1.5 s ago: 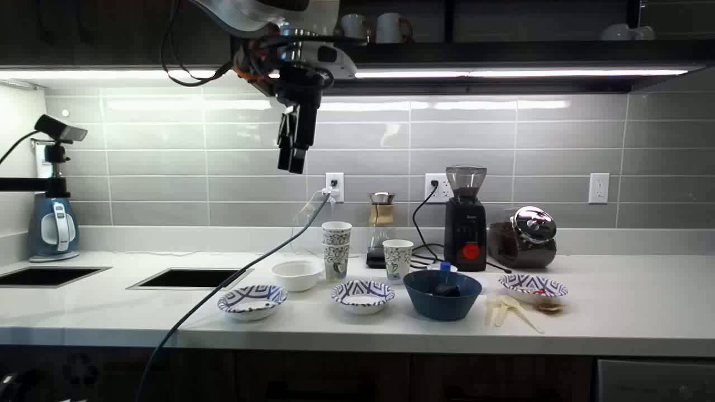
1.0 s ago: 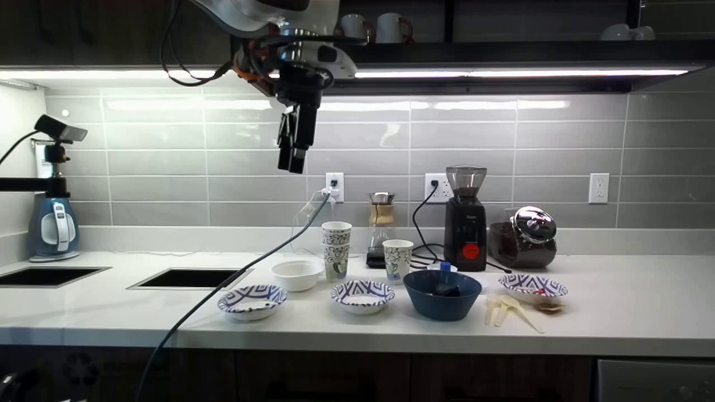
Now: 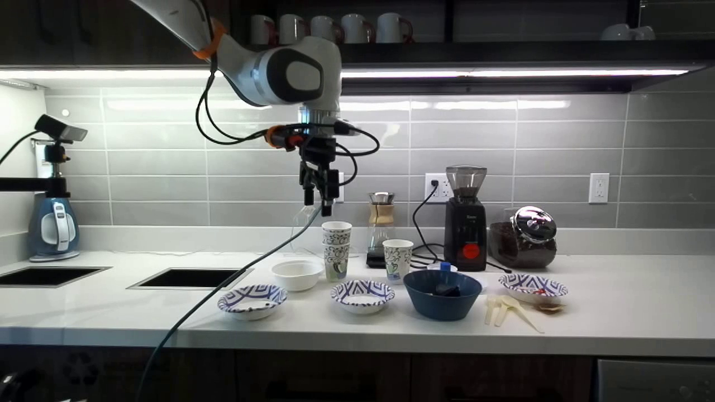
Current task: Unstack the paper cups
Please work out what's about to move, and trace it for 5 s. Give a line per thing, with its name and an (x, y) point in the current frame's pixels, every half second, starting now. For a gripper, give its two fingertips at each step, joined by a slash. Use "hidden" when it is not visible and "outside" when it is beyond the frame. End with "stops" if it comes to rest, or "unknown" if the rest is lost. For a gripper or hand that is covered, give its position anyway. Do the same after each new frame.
patterned paper cup: (336, 242) (336, 242) (336, 242) (336, 242) (336, 242) (336, 241) (335, 235) (334, 218) (338, 204) (353, 211) (355, 231)
patterned paper cup: (336, 248) (336, 248) (336, 248) (336, 248) (336, 248) (336, 247) (335, 240) (334, 222) (338, 208) (354, 215) (355, 236)
gripper: (325, 216)/(309, 206) (337, 227)/(323, 214) (342, 229)/(330, 218) (343, 232)/(335, 223) (344, 232)/(339, 227) (342, 230)/(342, 229) (341, 221)/(341, 221) (339, 207)/(339, 206) (342, 184)/(342, 183) (363, 194)/(363, 194) (363, 216)/(362, 216)

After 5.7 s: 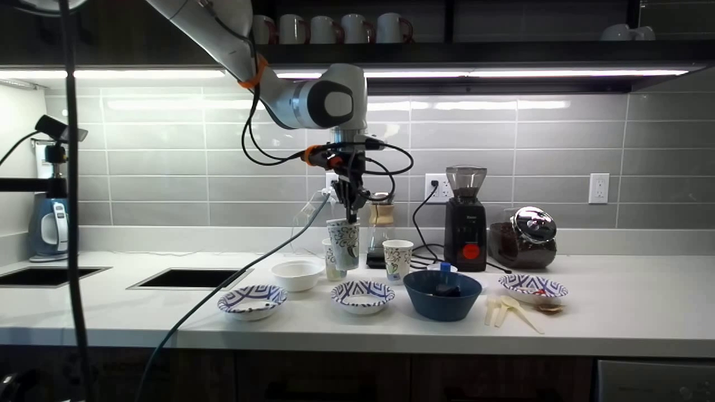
patterned paper cup: (344, 242) (350, 238) (356, 234) (357, 239) (356, 249) (353, 259) (348, 253) (353, 250) (368, 228) (380, 223) (389, 244)
patterned paper cup: (345, 247) (352, 254) (359, 261) (357, 266) (355, 268) (353, 269) (348, 270) (353, 271) stops
gripper: (352, 223)/(351, 222) (359, 214)/(358, 214) (364, 219)/(364, 218) (364, 224)/(364, 223) (363, 234)/(363, 234) (362, 244)/(362, 243) (356, 240)/(356, 240) (362, 240)/(361, 240) (372, 210)/(372, 210) (391, 203)/(390, 202) (395, 230)/(394, 230)

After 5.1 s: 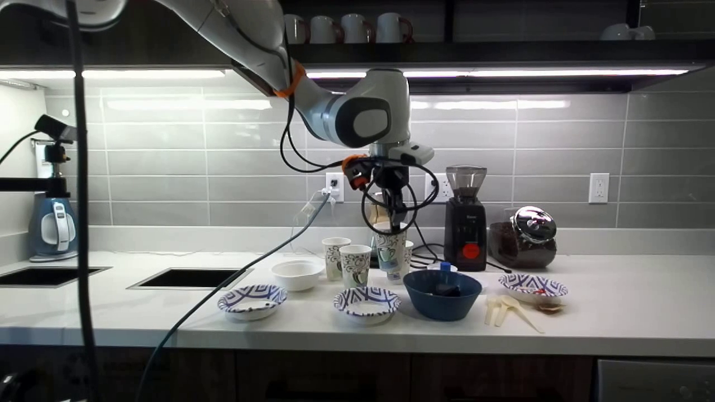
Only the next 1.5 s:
patterned paper cup: (390, 247) (392, 264) (392, 274) (392, 274)
gripper: (395, 233)/(395, 232) (396, 249)/(396, 247) (389, 230)/(382, 220) (361, 174)/(342, 171)

